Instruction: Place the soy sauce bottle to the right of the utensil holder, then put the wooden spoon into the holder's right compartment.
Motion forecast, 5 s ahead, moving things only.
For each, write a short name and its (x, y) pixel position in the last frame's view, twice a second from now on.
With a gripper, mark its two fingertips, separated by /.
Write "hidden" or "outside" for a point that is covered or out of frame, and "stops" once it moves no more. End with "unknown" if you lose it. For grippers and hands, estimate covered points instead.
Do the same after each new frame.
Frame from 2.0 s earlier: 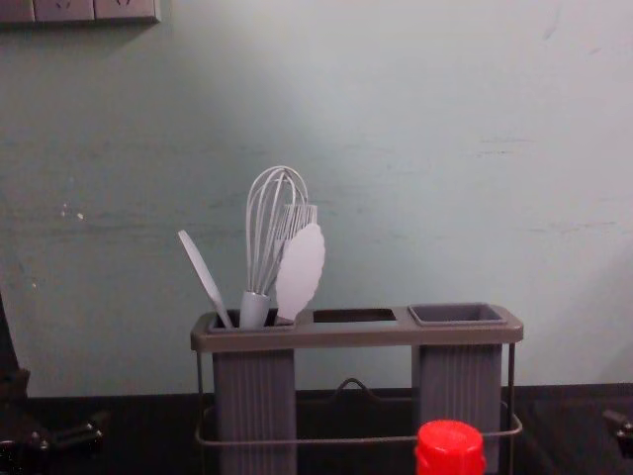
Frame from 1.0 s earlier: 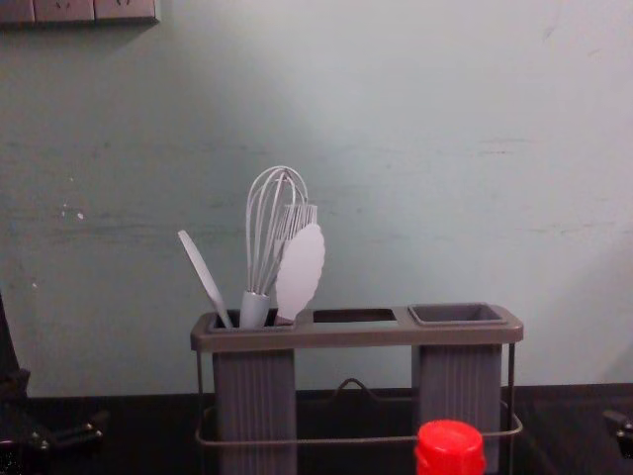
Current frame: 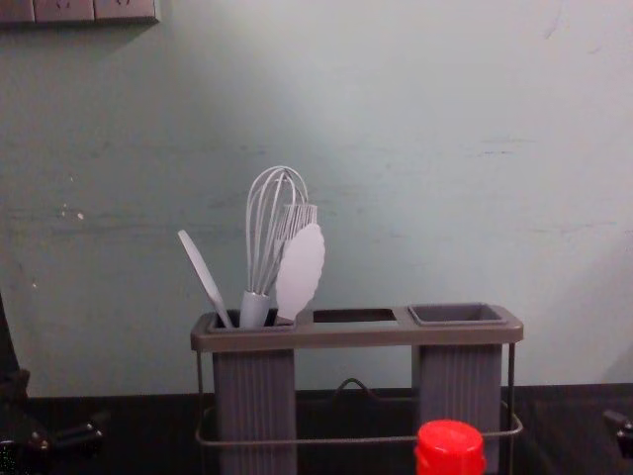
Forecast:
soy sauce bottle with red cap: (450, 451) (450, 451) (450, 451) (450, 451) (450, 451) (450, 451) (450, 451) (450, 451) (450, 451) (454, 437) (519, 416)
robot's right gripper: (613, 423)/outside (613, 423)/outside (613, 423)/outside outside outside outside outside/(563, 441) outside/(483, 426) outside/(441, 433) (398, 451)/(431, 427) (449, 372)/(481, 353)

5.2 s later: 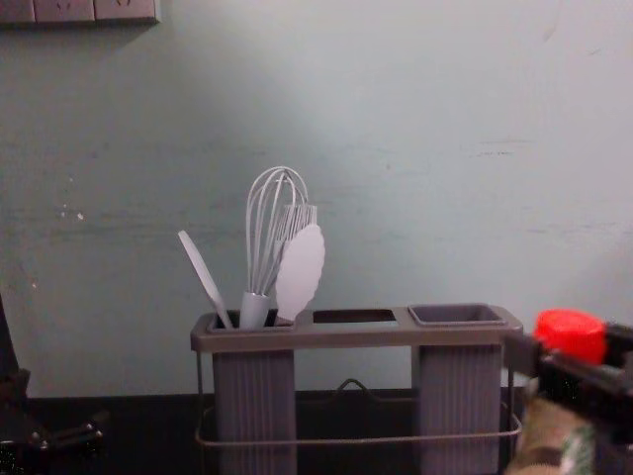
soy sauce bottle with red cap: (561, 406) (610, 407) (608, 401) (594, 398) (576, 395) (564, 400) (562, 404) (563, 407) stops
robot's right gripper: (507, 349)/(537, 333) (604, 329)/(631, 318) (579, 321)/(605, 311) (562, 316)/(588, 307) (548, 310)/(573, 303) (536, 316)/(560, 310) (530, 322)/(554, 316) (531, 325)/(555, 318) (538, 300)/(584, 289) (556, 257)/(628, 238) (525, 319)/(608, 290)

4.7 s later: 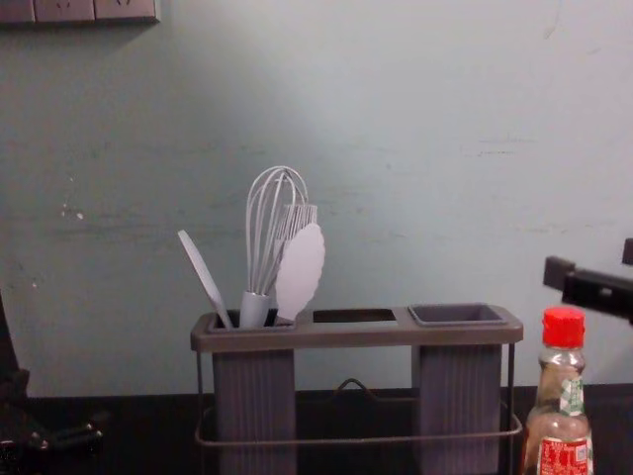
robot's right gripper: (552, 269)/(627, 248) (503, 369)/(590, 336) (472, 452)/(562, 417) (471, 450)/(561, 415) (459, 463)/(548, 430) outside outside outside outside outside outside

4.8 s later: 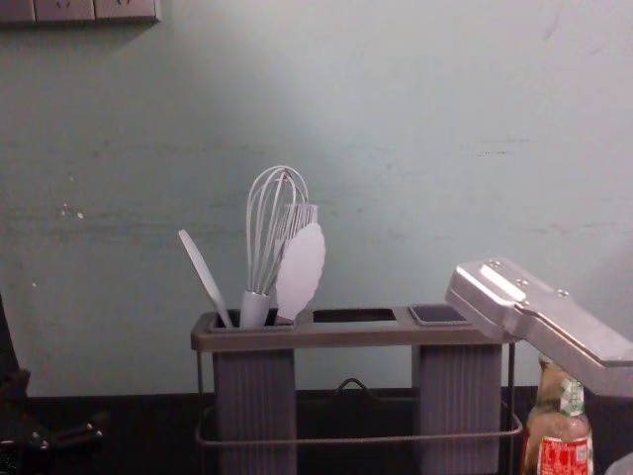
wooden spoon: hidden hidden hidden hidden hidden (511, 424) (552, 345) (585, 282) stops
robot's right gripper: outside outside outside outside outside (460, 428)/(534, 391) (491, 250)/(572, 225) (498, 222)/(580, 199) stops

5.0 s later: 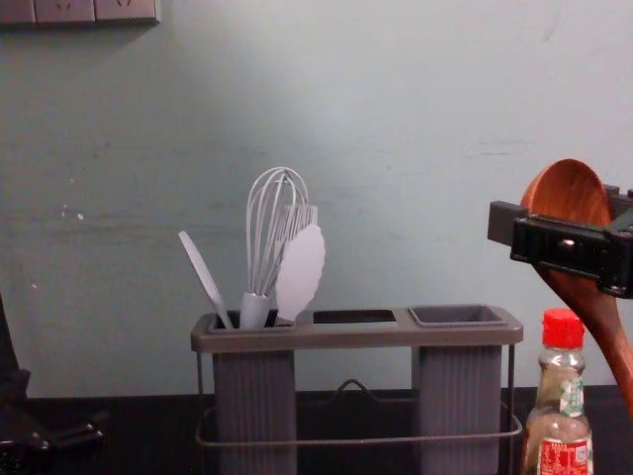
wooden spoon: (586, 280) (544, 234) (503, 188) (467, 165) (437, 148) (426, 187) (428, 257) (429, 305) (429, 317) stops
robot's right gripper: (498, 221)/(580, 198) (460, 170)/(540, 151) (425, 98)/(491, 83) (386, 61)/(445, 51) (379, 69)/(435, 61) (373, 108)/(429, 99) (380, 179)/(434, 171) (380, 198)/(444, 188) (390, 150)/(458, 141) (510, 101)/(585, 89) (604, 176)/outside

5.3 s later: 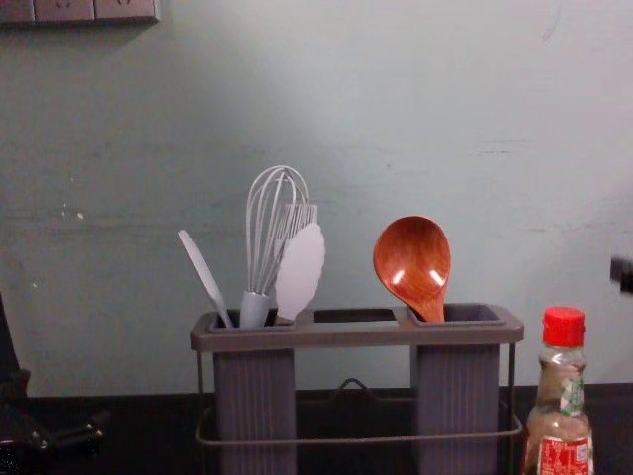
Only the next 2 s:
robot's right gripper: (616, 271)/outside (606, 366)/outside (593, 363)/outside stops

